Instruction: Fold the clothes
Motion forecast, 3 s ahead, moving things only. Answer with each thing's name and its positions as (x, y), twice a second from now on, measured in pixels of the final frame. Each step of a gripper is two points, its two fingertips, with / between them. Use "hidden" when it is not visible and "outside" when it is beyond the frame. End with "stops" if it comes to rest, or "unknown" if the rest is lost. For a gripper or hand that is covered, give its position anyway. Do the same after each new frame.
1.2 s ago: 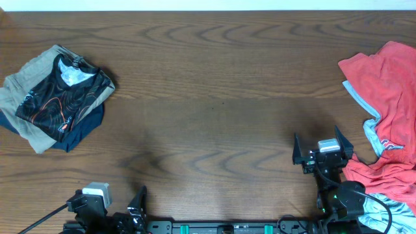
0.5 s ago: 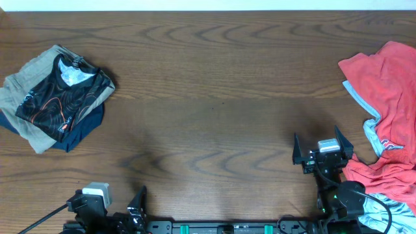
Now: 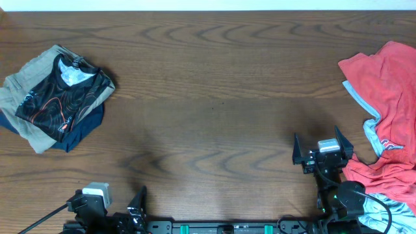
robot's left gripper: (108, 183)/(145, 187) (101, 176)/(138, 173) (114, 153)/(147, 149) (115, 130)/(150, 133) stops

